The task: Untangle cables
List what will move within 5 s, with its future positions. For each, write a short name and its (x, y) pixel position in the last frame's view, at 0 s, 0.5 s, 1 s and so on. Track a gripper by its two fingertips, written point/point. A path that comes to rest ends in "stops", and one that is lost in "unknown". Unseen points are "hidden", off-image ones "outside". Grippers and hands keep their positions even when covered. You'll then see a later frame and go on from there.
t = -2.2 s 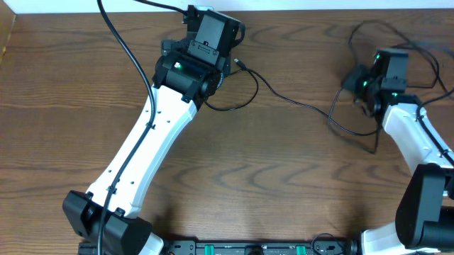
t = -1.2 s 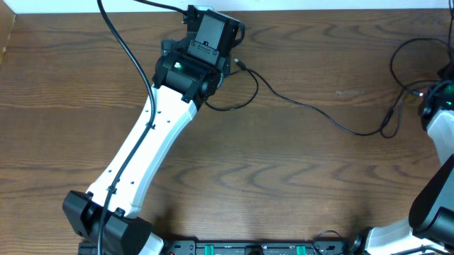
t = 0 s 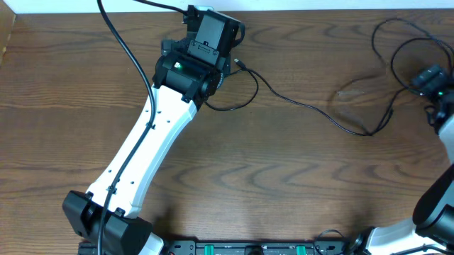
long black cable: (397, 71) (394, 71) (394, 71) (399, 67) (404, 63) (415, 62) (434, 66) (440, 68) (437, 66) (420, 81) (420, 81)
robot's right gripper: (425, 69)/(450, 92) (350, 70)/(379, 82) (323, 108)/(353, 115) (330, 125)/(357, 119) (343, 125)/(343, 125) (376, 79)/(376, 79) outside outside (447, 101)/outside (419, 56)/outside (346, 77)/(378, 66)

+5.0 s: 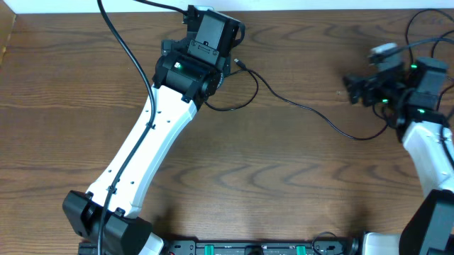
short black cable: (281, 97) (281, 97) (279, 102) (280, 93) (266, 81) (245, 72) (248, 80) stops
robot's right gripper: (342, 79)/(373, 67) (309, 106)/(332, 92) (313, 129)/(320, 122) (316, 116)/(316, 116) (295, 81)/(295, 81) (276, 72)/(276, 72) (275, 76)/(275, 76) (272, 67)/(272, 67) (228, 78)/(249, 75) (247, 92)/(266, 89) (264, 106)/(279, 103)

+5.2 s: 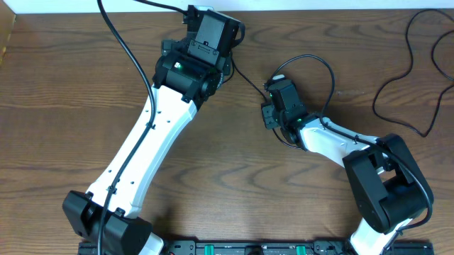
short black cable: (248, 81) (249, 81) (276, 86) (300, 87) (296, 75) (289, 68) (281, 61) (279, 59) (283, 60) (294, 68) (355, 94)
long black cable: (420, 81) (420, 81) (420, 81) (420, 81) (420, 81) (420, 81) (420, 81) (420, 81) (420, 81) (420, 81) (430, 74)
robot's right gripper: (265, 107)/(279, 104) (266, 112)/(275, 110) (283, 111)/(283, 111) (357, 113)/(357, 113) (324, 101)/(324, 101) (287, 82)/(298, 96) (282, 72)/(301, 86) (277, 92)/(296, 97) (298, 102)/(298, 102) (330, 114)/(330, 114) (400, 139)/(400, 139)

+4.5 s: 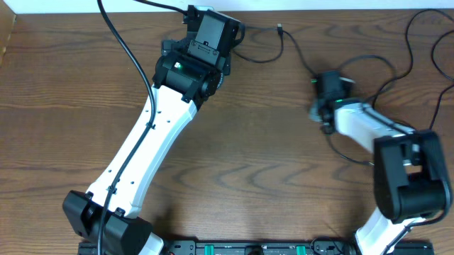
short black cable: (294, 68) (355, 94) (348, 81) (330, 63) (328, 58) (328, 58) (328, 58) (328, 58) (327, 58) (321, 58) (312, 56)
long black cable: (420, 81) (430, 74) stops
robot's right gripper: (330, 114)/(330, 114) (400, 139)/(400, 139) (366, 107)/(366, 107) (350, 91)/(350, 91) (322, 60)/(337, 75) (321, 65)/(342, 75) (349, 112)/(384, 99) (361, 123)/(393, 110) (346, 121)/(376, 107) (323, 114)/(351, 98) (300, 97)/(327, 87)

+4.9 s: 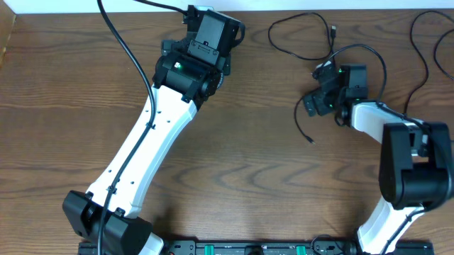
robot's right gripper: (304, 100)/(331, 88) (297, 78)/(324, 75) (297, 73)/(324, 73) (310, 74)/(340, 74) (317, 75)/(350, 74) stops

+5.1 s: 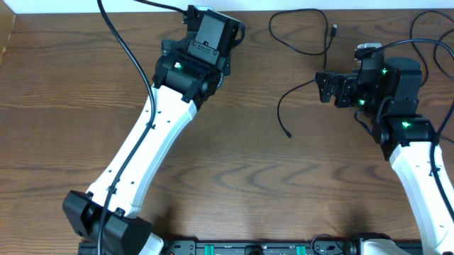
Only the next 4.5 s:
robot's left gripper: (174, 49)/(213, 51) (174, 52)/(213, 55) (175, 49)/(215, 51) (170, 29)/(214, 26) (175, 45)/(219, 49) (147, 99)/(188, 106) (132, 131)/(169, 131) (139, 144)/(173, 143) stops

